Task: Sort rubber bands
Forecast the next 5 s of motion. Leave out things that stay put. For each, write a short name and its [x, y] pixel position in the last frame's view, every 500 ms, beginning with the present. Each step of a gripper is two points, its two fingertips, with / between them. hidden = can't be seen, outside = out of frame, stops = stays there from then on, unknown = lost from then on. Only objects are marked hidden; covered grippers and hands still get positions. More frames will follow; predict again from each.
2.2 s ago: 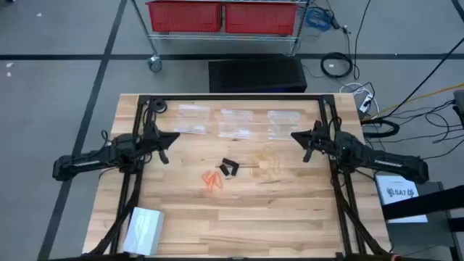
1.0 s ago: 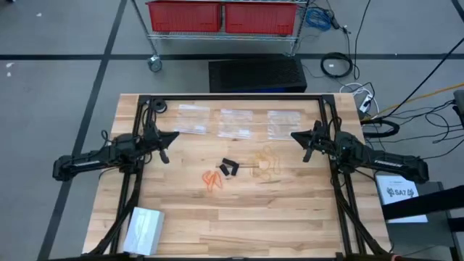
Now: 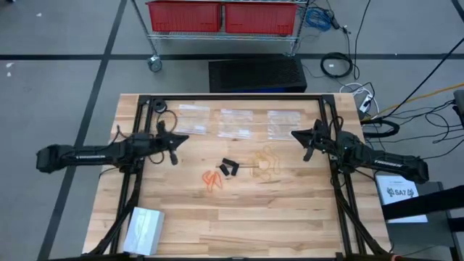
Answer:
robot's left gripper: [191, 138]/[191, 138] [216, 134]/[216, 135] [220, 133]/[220, 139] [219, 135]/[219, 138] [226, 131]/[226, 132] [221, 133]/[221, 137] [221, 128]/[222, 133] [221, 127]/[221, 131] [221, 132]/[221, 132] [220, 128]/[220, 129] [218, 127]/[218, 133]

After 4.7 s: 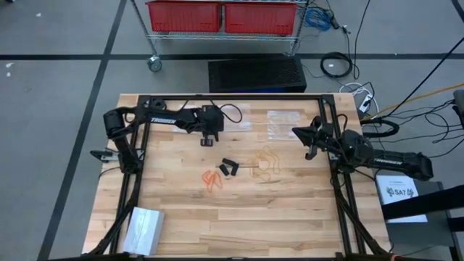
robot's left gripper: [214, 125]/[214, 128] [218, 129]/[217, 135] [218, 132]/[217, 134] [217, 131]/[217, 131] [219, 129]/[220, 129] [228, 130]/[228, 134] [225, 129]/[224, 135] [224, 134]/[224, 135] [226, 127]/[226, 127] [224, 127]/[224, 127] [224, 120]/[224, 120]
robot's right gripper: [292, 129]/[292, 129] [292, 129]/[292, 129] [293, 128]/[293, 128] [293, 128]/[293, 128] [286, 134]/[286, 134] [278, 134]/[278, 134] [277, 134]/[277, 134] [277, 133]/[277, 133] [277, 133]/[277, 133] [277, 135]/[277, 135] [270, 136]/[271, 132]

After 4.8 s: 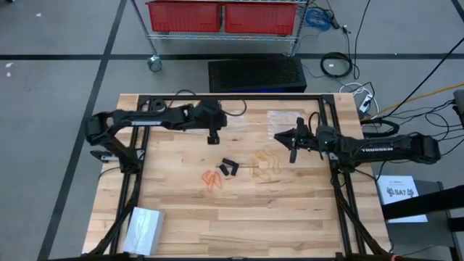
clear plastic zip bag: [231, 120] [230, 123] [229, 125] [230, 126] [231, 126] [231, 126] [229, 126] [231, 127] [232, 127] [235, 127] [238, 126]
robot's left gripper: [225, 121]/[225, 121] [219, 122]/[219, 122] [219, 127]/[219, 127] [224, 137]/[225, 142] [226, 138]/[227, 144] [225, 139]/[225, 139] [222, 126]/[222, 126] [222, 124]/[222, 124] [222, 124]/[222, 124] [223, 121]/[223, 122] [217, 108]/[218, 112]
robot's right gripper: [274, 137]/[274, 135] [256, 139]/[257, 133] [242, 140]/[243, 134] [254, 140]/[255, 134] [262, 138]/[263, 132] [262, 138]/[262, 133] [259, 135]/[260, 130] [244, 126]/[245, 118] [231, 128]/[231, 119] [230, 123]/[230, 123] [238, 120]/[238, 120]

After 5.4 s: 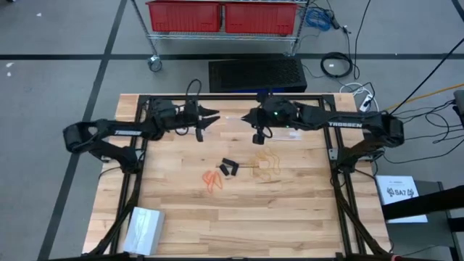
robot's left gripper: [221, 113]/[222, 118] [226, 121]/[227, 126] [225, 121]/[225, 126] [225, 124]/[224, 129] [224, 119]/[225, 123] [226, 122]/[226, 123] [226, 124]/[226, 124] [227, 125]/[227, 125] [227, 125]/[227, 125] [227, 124]/[227, 124] [226, 120]/[226, 120]
robot's right gripper: [241, 120]/[241, 120] [240, 122]/[240, 122] [241, 121]/[241, 121] [242, 121]/[242, 121] [242, 121]/[242, 121] [242, 122]/[242, 122] [239, 123]/[239, 119] [228, 127]/[229, 120] [226, 125]/[226, 124] [233, 125]/[233, 124] [248, 128]/[248, 128]

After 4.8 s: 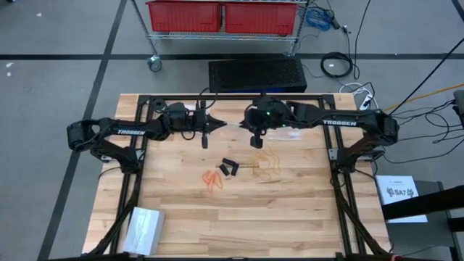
robot's right gripper: [242, 126]/[242, 126] [256, 128]/[256, 127] [266, 128]/[267, 126] [248, 121]/[248, 118] [239, 123]/[239, 123] [241, 119]/[241, 119] [241, 120]/[241, 120] [241, 122]/[241, 122] [239, 124]/[239, 124] [239, 129]/[239, 129] [235, 126]/[235, 126]

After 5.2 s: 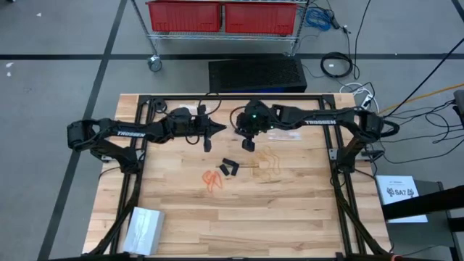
robot's right gripper: [234, 133]/[234, 133] [235, 138]/[235, 138] [232, 140]/[232, 135] [232, 136]/[232, 136] [228, 136]/[228, 134] [230, 135]/[232, 126] [241, 135]/[243, 126] [267, 154]/[269, 146] [273, 156]/[277, 150] [270, 157]/[274, 152] [271, 159]/[271, 159]

